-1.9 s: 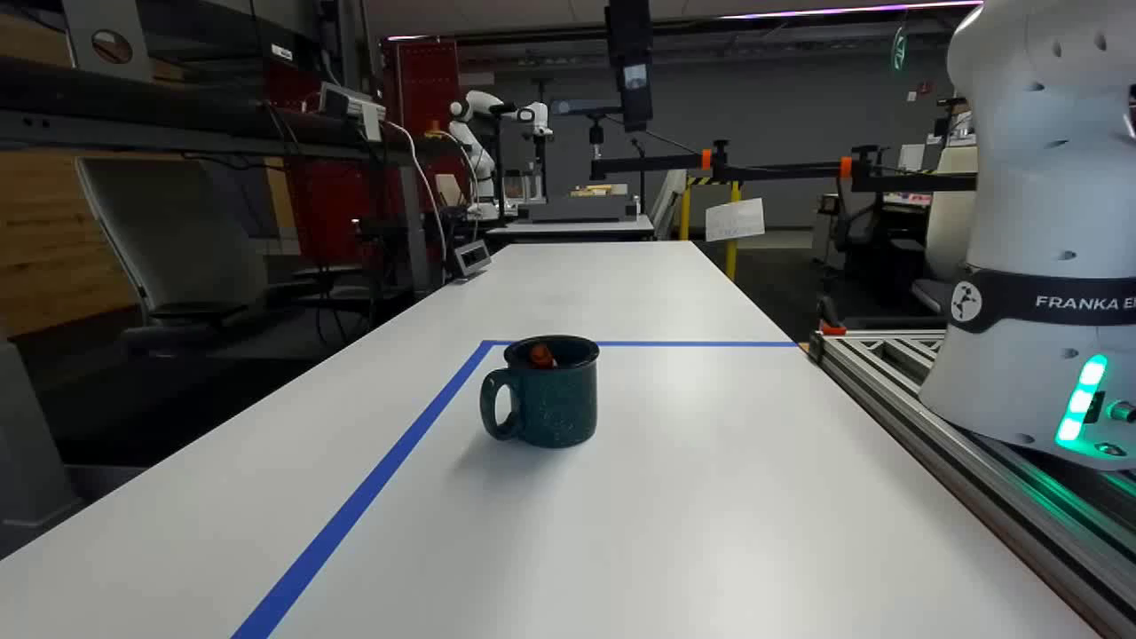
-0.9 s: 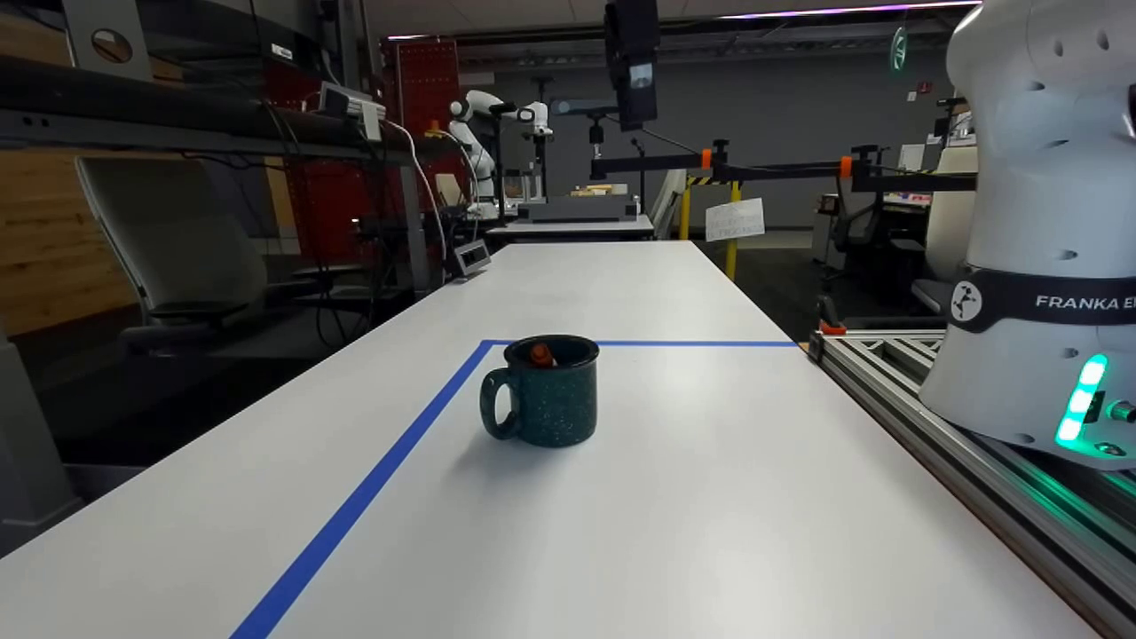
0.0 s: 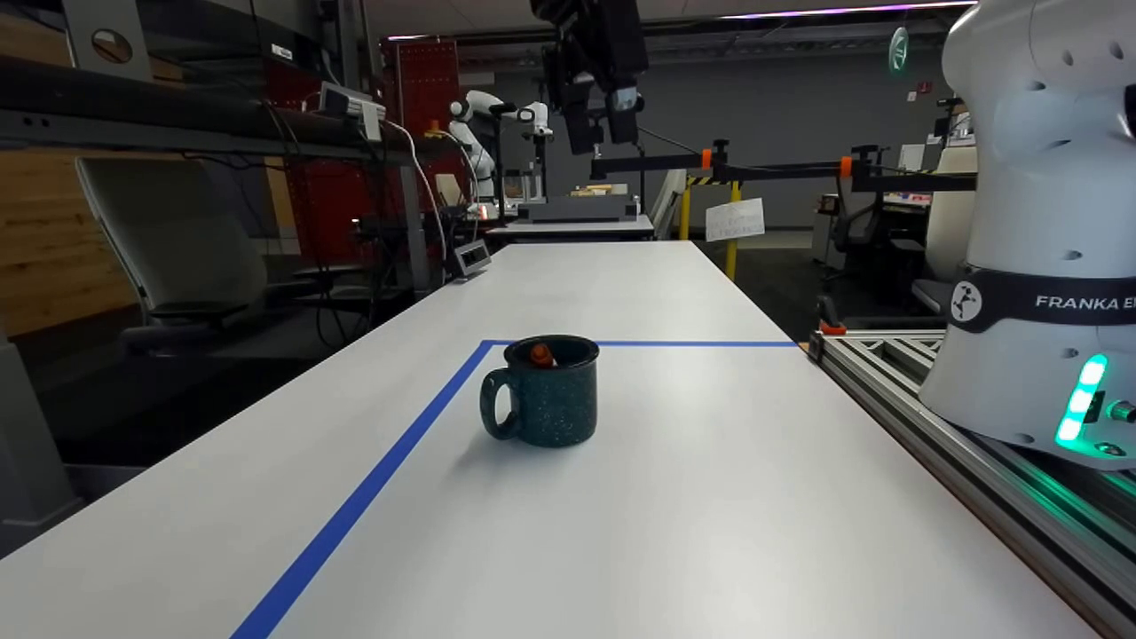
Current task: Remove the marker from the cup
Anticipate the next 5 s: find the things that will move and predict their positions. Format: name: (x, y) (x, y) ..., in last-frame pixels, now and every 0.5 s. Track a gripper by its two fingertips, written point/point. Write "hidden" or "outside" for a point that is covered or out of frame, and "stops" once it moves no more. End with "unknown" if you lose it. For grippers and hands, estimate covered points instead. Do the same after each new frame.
gripper: (584, 154)/(624, 145) (570, 198)/(629, 182) (545, 231)/(616, 216) (525, 254)/(590, 248) (527, 269)/(597, 262) (524, 296)/(596, 291) (527, 314)/(589, 311) (535, 331)/(579, 329) (542, 351)/(585, 348) (535, 356)/(576, 353) (523, 352)/(562, 350)

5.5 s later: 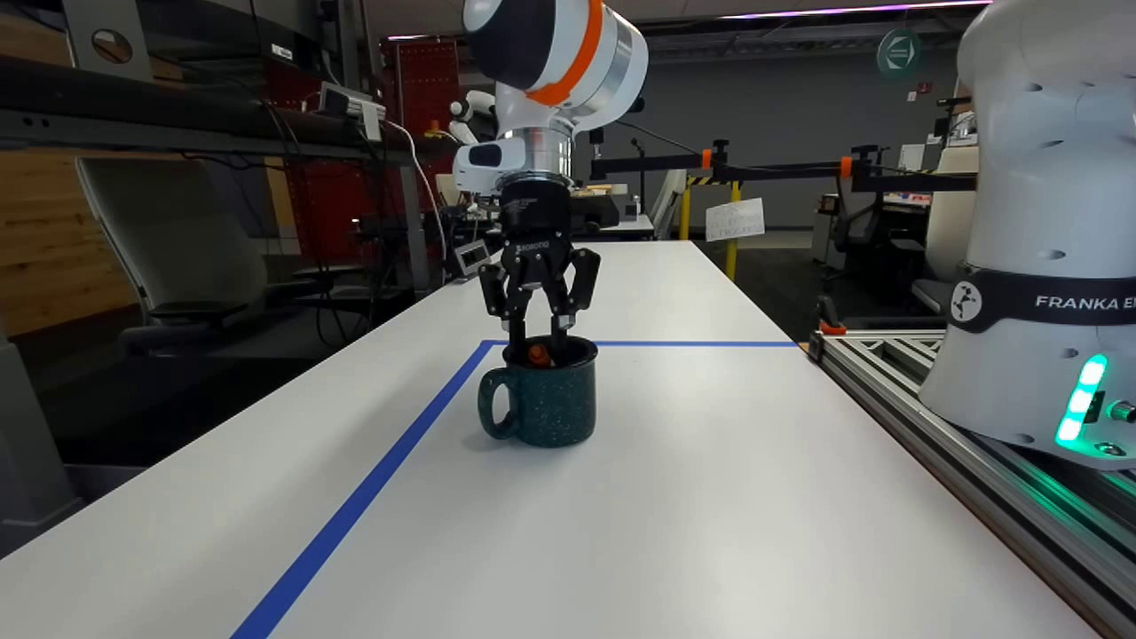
marker with orange-brown cap: (554, 383) (552, 383) (555, 383) (556, 383) (559, 368) (556, 299) (529, 233) (511, 241) (504, 291) (501, 328) (502, 350)
gripper: (521, 356)/(560, 354) (527, 359)/(565, 356) (545, 372)/(579, 369) (550, 375)/(574, 373) (554, 369)/(570, 368) (554, 303)/(570, 302) (520, 217)/(533, 218) (509, 239)/(518, 241) (502, 292)/(510, 295) (500, 333)/(507, 335) (502, 352)/(508, 354)

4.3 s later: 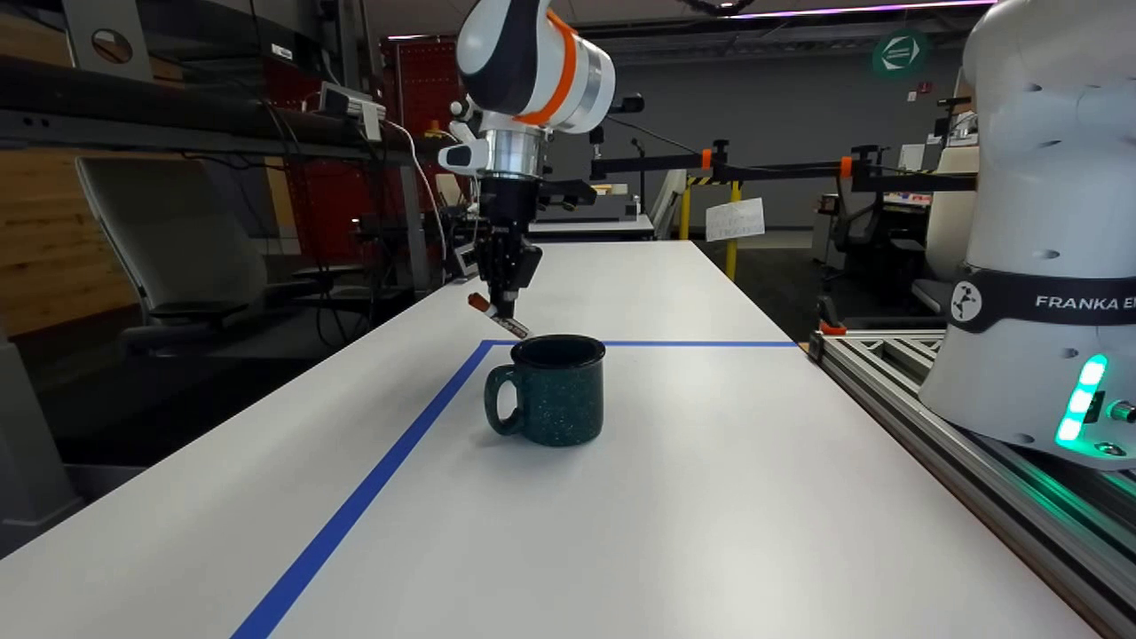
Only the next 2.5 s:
marker with orange-brown cap: (501, 318) (501, 340) (502, 362) (503, 371) stops
gripper: (499, 315)/(506, 318) (502, 346)/(509, 349) (501, 356)/(508, 359) (490, 353)/(512, 362) (480, 340)/(511, 354) (482, 326)/(511, 341)

